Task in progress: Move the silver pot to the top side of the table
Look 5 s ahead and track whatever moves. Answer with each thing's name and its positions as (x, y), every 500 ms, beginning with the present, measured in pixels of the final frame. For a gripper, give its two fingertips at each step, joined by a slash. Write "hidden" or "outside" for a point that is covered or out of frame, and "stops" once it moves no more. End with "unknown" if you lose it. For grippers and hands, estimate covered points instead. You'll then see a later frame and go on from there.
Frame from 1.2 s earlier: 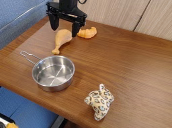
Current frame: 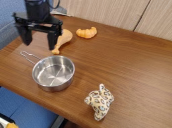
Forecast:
silver pot: (53, 73) (53, 73) (53, 73) (52, 72) (54, 74) (55, 73) (66, 59) (97, 44) (131, 39) (143, 42) (143, 42)
black robot gripper: (27, 45)/(51, 50) (17, 64)/(41, 69) (18, 69)/(42, 74) (28, 75)/(46, 80) (31, 77)/(41, 80) (33, 75)/(38, 77) (43, 62)/(48, 64) (74, 48)/(79, 49) (110, 43)/(115, 42) (122, 43)/(129, 43) (118, 40)/(131, 40)

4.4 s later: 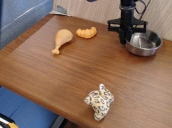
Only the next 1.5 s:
black robot gripper: (123, 44)/(128, 43) (119, 40)/(130, 40) (115, 37)/(132, 38) (113, 34)/(134, 36)

